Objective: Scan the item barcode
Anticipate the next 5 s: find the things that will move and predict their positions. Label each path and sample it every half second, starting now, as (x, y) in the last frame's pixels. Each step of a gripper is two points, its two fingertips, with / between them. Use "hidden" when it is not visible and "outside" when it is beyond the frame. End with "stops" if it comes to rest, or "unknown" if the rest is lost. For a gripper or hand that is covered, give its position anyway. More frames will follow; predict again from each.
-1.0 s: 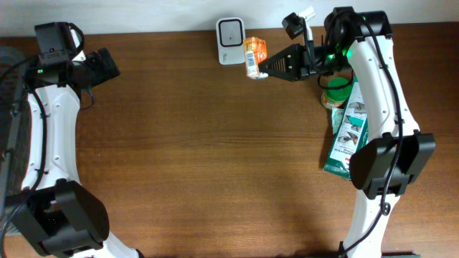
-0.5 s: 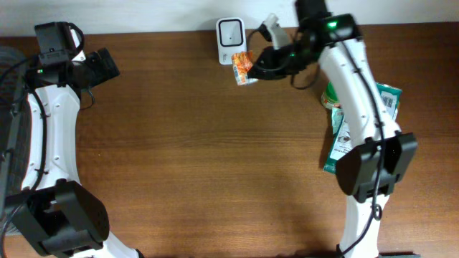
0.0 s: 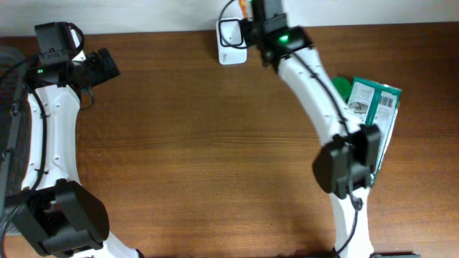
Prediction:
small orange carton: (245, 7) hidden hidden hidden hidden (308, 123) (317, 134) stops
robot's right gripper: (253, 15)/(253, 15) (244, 27)/(244, 27) (243, 29)/(243, 29) (237, 35)/(237, 35) (270, 71)/(271, 70) (310, 121)/(310, 121) (311, 135)/(325, 137) (316, 120)/(339, 123) (345, 130)/(391, 136) (368, 104)/(420, 108) (340, 140)/(384, 138)

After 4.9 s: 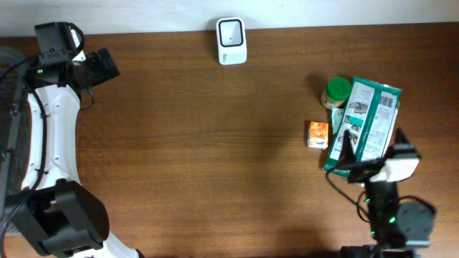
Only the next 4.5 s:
robot's left gripper: (77, 80)/(111, 64) (77, 80)/(111, 64) (77, 80)/(111, 64) (77, 80)/(111, 65) (61, 74)/(102, 62) (99, 142)/(142, 144) (103, 164)/(144, 164) stops
robot's right gripper: (348, 131)/(394, 129) (332, 152)/(372, 149) (329, 155)/(368, 153) stops

